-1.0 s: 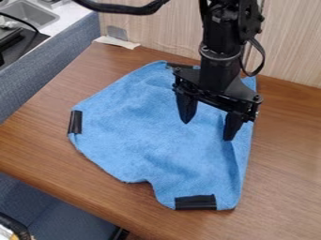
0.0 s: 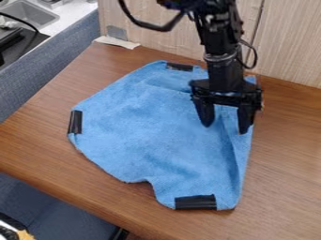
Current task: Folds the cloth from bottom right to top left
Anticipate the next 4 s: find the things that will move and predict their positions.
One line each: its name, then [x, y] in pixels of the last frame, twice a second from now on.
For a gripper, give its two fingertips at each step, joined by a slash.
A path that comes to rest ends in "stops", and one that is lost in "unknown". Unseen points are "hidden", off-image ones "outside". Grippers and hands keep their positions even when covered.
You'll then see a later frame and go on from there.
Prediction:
blue cloth with black tape: [171, 130] [173, 131] [176, 132] [179, 133] [170, 133] [154, 129] [144, 129] stops
black robot gripper: [207, 126]/[243, 133] [225, 131]/[254, 138] [232, 132]/[247, 137] [237, 128]/[248, 134] [211, 102]/[223, 104] [154, 92]/[167, 87] [121, 109]/[132, 101] [110, 125]/[125, 114] [101, 124]/[129, 115]

